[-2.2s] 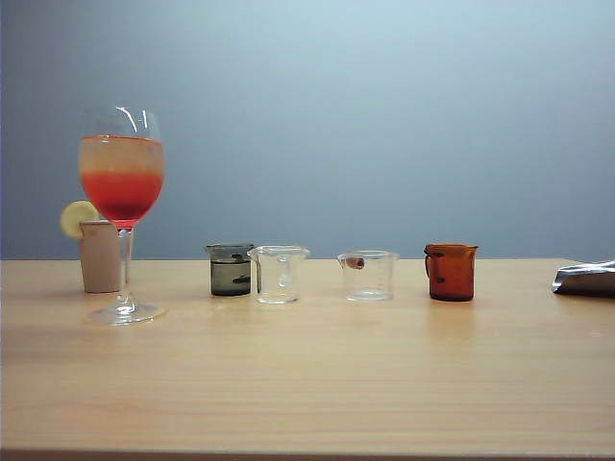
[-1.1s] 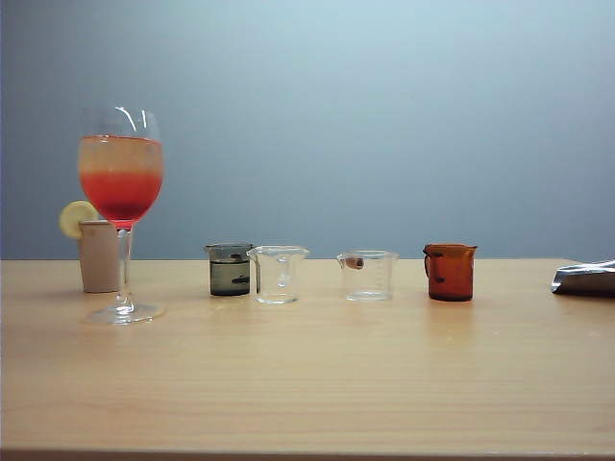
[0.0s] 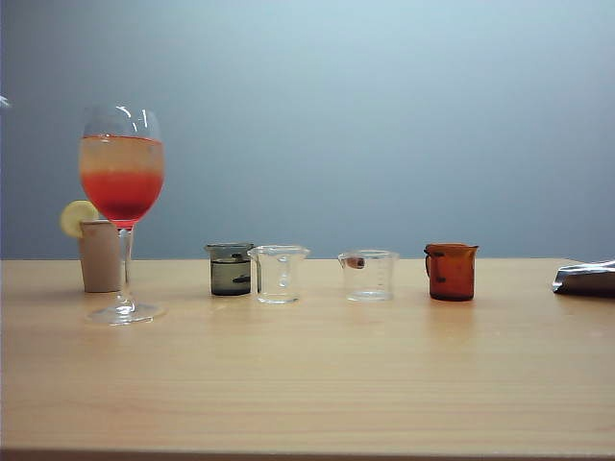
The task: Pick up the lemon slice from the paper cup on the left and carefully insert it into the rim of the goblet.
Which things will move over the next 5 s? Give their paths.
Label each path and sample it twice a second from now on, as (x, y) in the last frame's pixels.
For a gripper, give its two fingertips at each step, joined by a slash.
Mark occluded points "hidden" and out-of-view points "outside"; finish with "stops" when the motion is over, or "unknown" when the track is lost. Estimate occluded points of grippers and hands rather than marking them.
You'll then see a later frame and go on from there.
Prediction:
lemon slice: (80, 220) (80, 220) (80, 220) (80, 220) (80, 220) (80, 217) (84, 211) (85, 160) (85, 98) (91, 85) (85, 83)
robot's left gripper: (41, 121)/(43, 121) (74, 203)/(88, 202) (90, 203)/(114, 204) (99, 221)/(121, 222) (103, 229)/(119, 230) (109, 229)/(113, 229) (110, 226)/(113, 226) (109, 175)/(111, 175) (112, 83)/(113, 82) (132, 79)/(133, 78) (118, 100)/(119, 99)

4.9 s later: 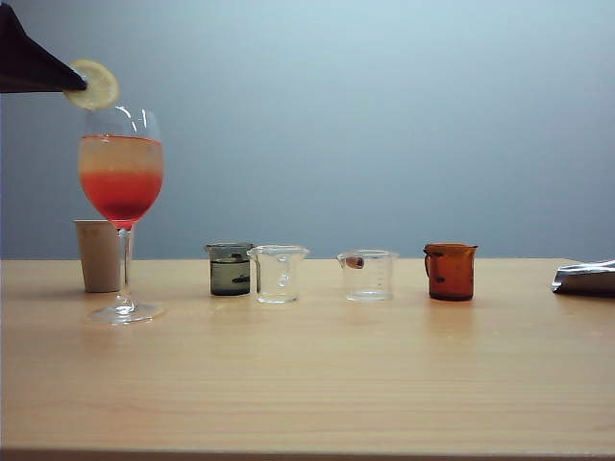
lemon slice: (91, 85) (66, 77) (64, 79) (72, 86) (79, 89) (80, 91) (80, 99) (96, 99) (93, 103) (92, 105) (93, 82)
robot's left gripper: (125, 99)/(126, 98) (110, 96)/(110, 96) (99, 101)/(99, 100) (115, 100)/(116, 99) (114, 106)/(115, 105) (115, 107)/(115, 107) (115, 117)/(115, 116) (132, 114)/(133, 113) (127, 118)/(128, 118) (125, 122)/(126, 121) (127, 94)/(127, 94)

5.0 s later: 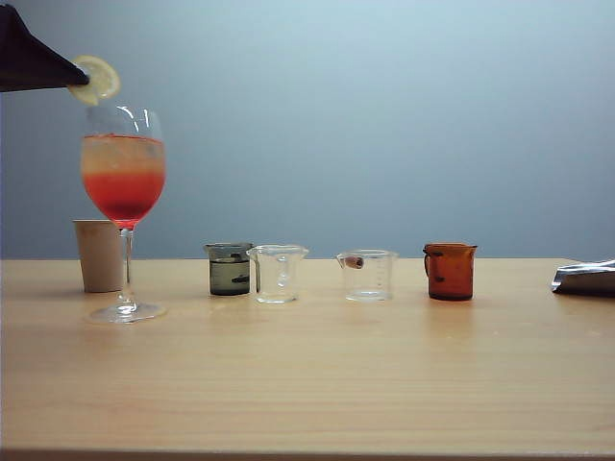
lemon slice: (93, 80) (78, 94) (81, 91) (89, 103) (91, 107) (91, 106) (94, 107) (93, 109) (93, 109) (98, 110) (105, 111)
robot's left gripper: (127, 95)/(127, 94) (115, 108)/(115, 107) (117, 104)/(117, 104) (123, 117)/(124, 116) (126, 123)/(127, 122) (127, 121)/(127, 120) (131, 121)/(131, 121) (129, 125)/(130, 124) (128, 126)/(131, 123) (127, 126)/(132, 120) (129, 122)/(131, 119)

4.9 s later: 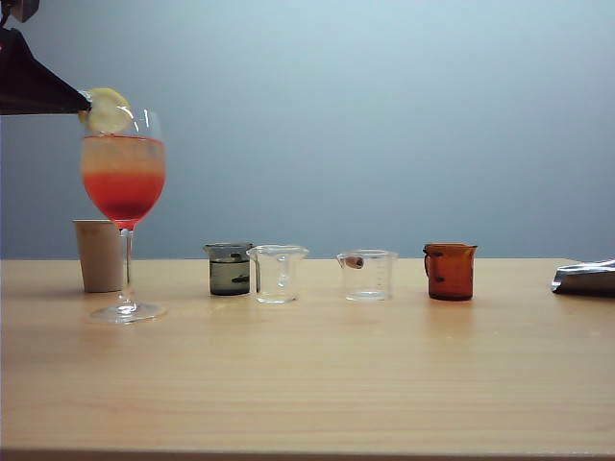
robot's left gripper: (129, 122)/(131, 120) (127, 126)/(129, 124) (127, 127)/(129, 125) (124, 133)/(127, 131) (123, 133)/(129, 128) (107, 114)/(114, 107) outside outside outside (100, 69)/(102, 68) (95, 47)/(97, 46)

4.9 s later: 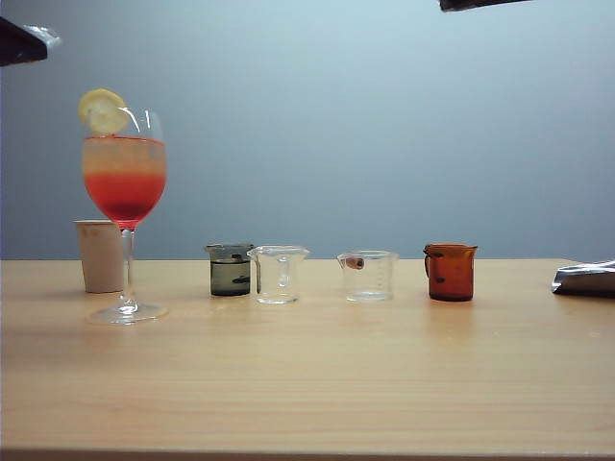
robot's left gripper: (99, 54)/(101, 54) (29, 49)/(30, 48) outside outside outside stops
robot's right gripper: outside (443, 2)/(443, 2) (443, 4)/(443, 4) (443, 4)/(443, 4) (443, 4)/(443, 4) (449, 5)/(449, 5) (612, 37)/(612, 37) outside outside stops

